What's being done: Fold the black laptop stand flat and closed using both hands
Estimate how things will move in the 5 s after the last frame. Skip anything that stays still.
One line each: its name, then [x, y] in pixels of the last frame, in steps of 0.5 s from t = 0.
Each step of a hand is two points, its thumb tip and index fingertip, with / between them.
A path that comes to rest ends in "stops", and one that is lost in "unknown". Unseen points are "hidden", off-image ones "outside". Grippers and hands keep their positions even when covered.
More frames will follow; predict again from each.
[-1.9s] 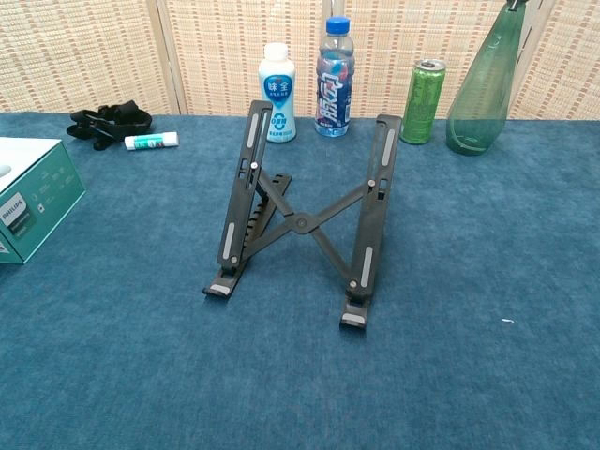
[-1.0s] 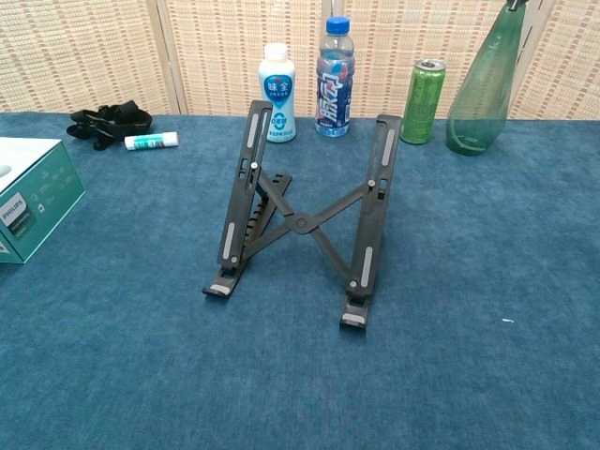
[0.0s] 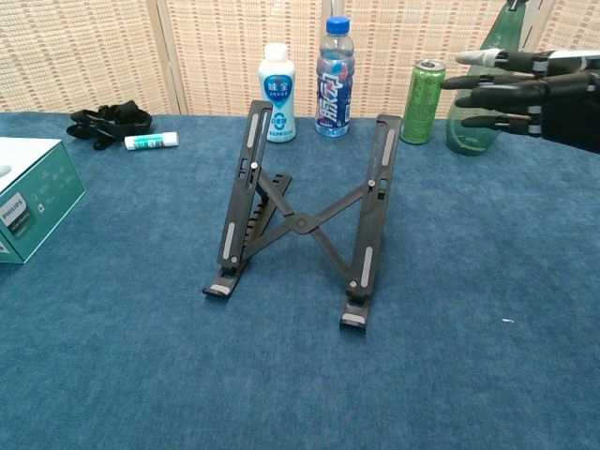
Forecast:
black folding laptop stand: [302, 214] [301, 214] [296, 216] [285, 220] [275, 232] [274, 233] [275, 233] [275, 233] [275, 233] [274, 234] [272, 237]
right robot hand: [472, 97]/[457, 58] [413, 92]/[406, 77] [378, 98]/[370, 93] [433, 82]/[356, 65] [524, 109]/[343, 72] [520, 129]/[355, 72] [511, 167]/[365, 86] [499, 202]/[373, 104] [467, 220]/[362, 124] [430, 243]/[334, 151] [421, 275]/[326, 184]

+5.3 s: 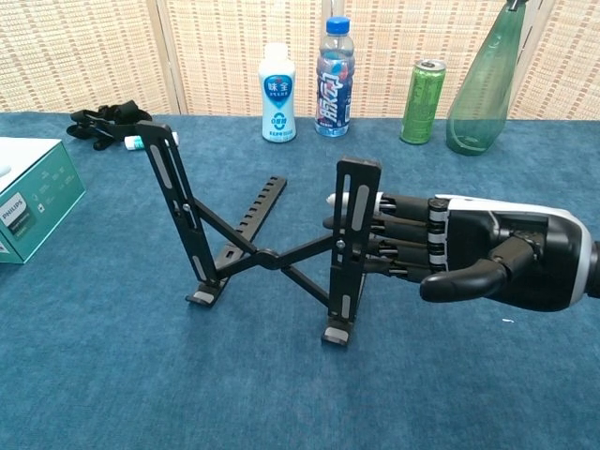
left robot hand: outside outside [90, 241]/[142, 167] [136, 258]/[185, 186] [167, 275]/[215, 206] [166, 283]/[212, 217] [163, 291]/[208, 223] [136, 249]/[176, 184] [102, 201]/[139, 138] [72, 179]/[110, 113] [63, 177]/[98, 113]
right robot hand: [422, 290]/[328, 200] [515, 191]/[382, 98] [589, 91]/[452, 15] [598, 79]/[483, 0] [598, 93]/[497, 0] [598, 103]/[505, 2] [598, 109]/[508, 7] [587, 182]/[472, 68] [520, 238]/[406, 116] [404, 227]/[340, 111] [392, 178]/[364, 65]

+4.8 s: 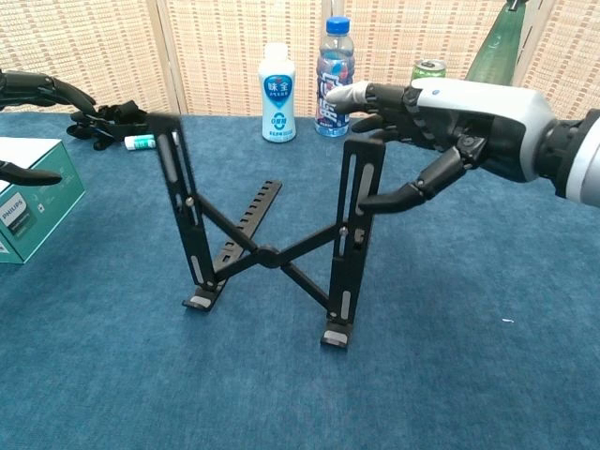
black folding laptop stand: [275, 235] [288, 245] [291, 251] stops
left robot hand: [61, 178]/[96, 113] [65, 177]/[101, 113] [112, 196]/[158, 130] [182, 217]/[234, 156] [189, 236]/[239, 175] [191, 241]/[238, 181] [198, 248]/[243, 188] [209, 251]/[250, 190] [213, 253]/[253, 192] [214, 254]/[255, 194] [217, 257]/[260, 197]
right robot hand: [360, 205]/[326, 97] [439, 137]/[420, 18] [485, 159]/[441, 17] [485, 239]/[396, 99] [467, 209]/[395, 98] [435, 227]/[363, 134] [417, 239]/[347, 152] [404, 247]/[334, 166] [383, 249]/[315, 169] [372, 248]/[306, 170] [367, 247]/[300, 167]

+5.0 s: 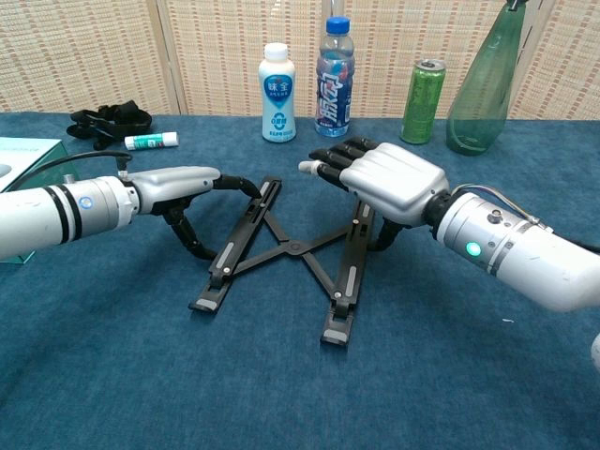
left robot hand: [217, 257]/[260, 197] [223, 260]/[266, 200] [230, 264]/[276, 202] [209, 249]/[253, 186] [158, 214]/[193, 148] [137, 203]/[168, 136] [133, 202]/[163, 135] [134, 202]/[164, 136] stops
right robot hand: [367, 247]/[300, 167] [352, 238]/[288, 155] [336, 234]/[271, 148] [338, 243]/[262, 162] [352, 260]/[253, 192] [347, 275]/[242, 224] [337, 281]/[233, 239] [331, 282]/[230, 243] [326, 282]/[227, 242] [310, 269]/[230, 239] [308, 259]/[225, 224]

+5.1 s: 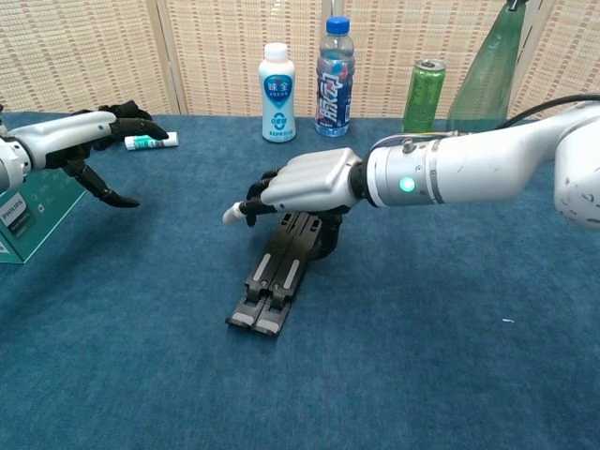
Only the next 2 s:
left robot hand: [139, 203]/[168, 138] [123, 189]/[150, 119] [73, 175]/[96, 98] outside outside
right robot hand: [308, 257]/[224, 220] [363, 211]/[285, 145] [485, 172]/[426, 85] outside outside

